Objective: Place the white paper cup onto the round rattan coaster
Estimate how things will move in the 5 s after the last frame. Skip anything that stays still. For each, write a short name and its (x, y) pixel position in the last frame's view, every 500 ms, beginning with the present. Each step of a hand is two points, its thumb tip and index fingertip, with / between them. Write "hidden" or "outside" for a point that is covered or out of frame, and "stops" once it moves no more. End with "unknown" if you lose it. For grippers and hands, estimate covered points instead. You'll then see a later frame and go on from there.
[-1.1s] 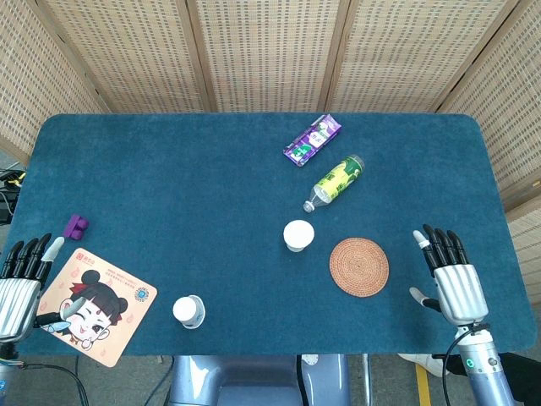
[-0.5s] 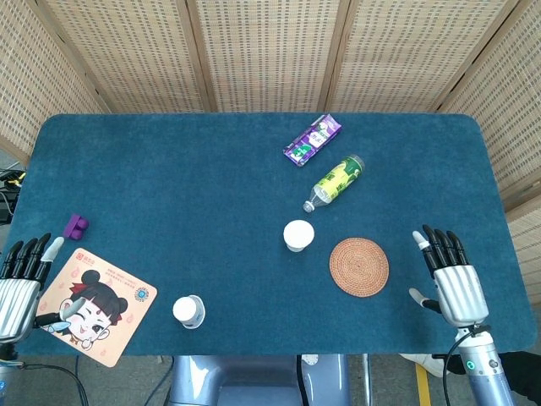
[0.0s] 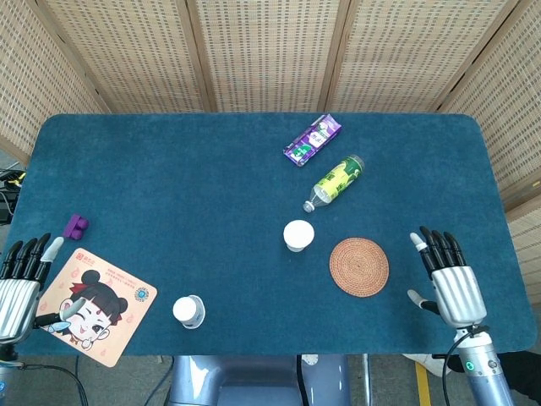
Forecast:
white paper cup: (298, 236) (298, 236) (298, 236) (298, 236) (298, 236) (298, 239) (306, 246) (339, 247) (366, 262) (361, 262) (361, 260)
right robot hand: (408, 291)/(411, 233) (388, 281)/(383, 222) (335, 257)/(316, 206) (310, 254)/(291, 207) (307, 258)/(288, 216) (305, 256)/(290, 222) (311, 260)/(297, 228) (346, 263)/(330, 229) (373, 279)/(358, 243) (369, 279)/(353, 242) (372, 279)/(358, 237)

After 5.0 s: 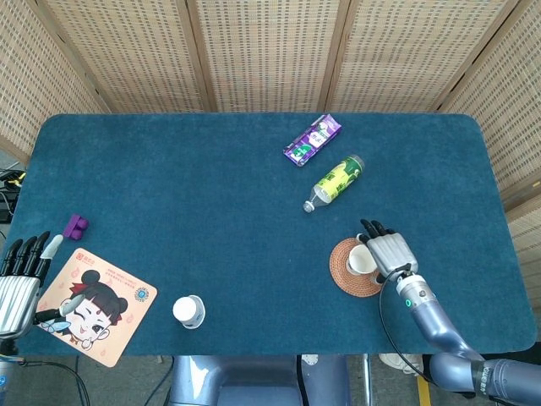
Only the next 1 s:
right robot hand: (372, 279)/(358, 237) (387, 271)/(378, 214) (407, 286)/(413, 228)

